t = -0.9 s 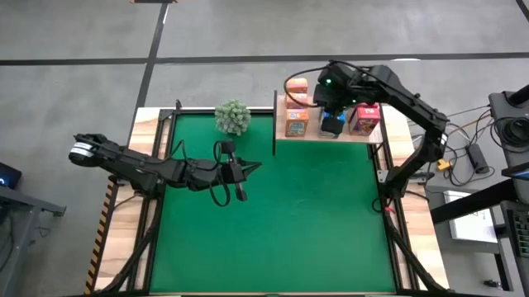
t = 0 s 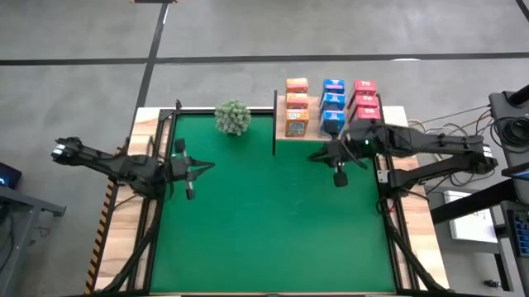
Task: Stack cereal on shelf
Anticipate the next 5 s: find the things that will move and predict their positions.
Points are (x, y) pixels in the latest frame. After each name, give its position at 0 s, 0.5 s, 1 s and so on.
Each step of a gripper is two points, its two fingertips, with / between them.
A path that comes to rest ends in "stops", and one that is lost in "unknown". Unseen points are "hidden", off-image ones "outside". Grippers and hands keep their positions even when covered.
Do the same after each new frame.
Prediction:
robot's left gripper: (216, 164)/(216, 164) (203, 160)/(203, 160) (199, 157)/(199, 157) stops
robot's right gripper: (308, 158)/(308, 158) (311, 166)/(311, 166) (325, 167)/(325, 167) (336, 171)/(336, 171) (342, 169)/(342, 169) (333, 174)/(333, 174) stops

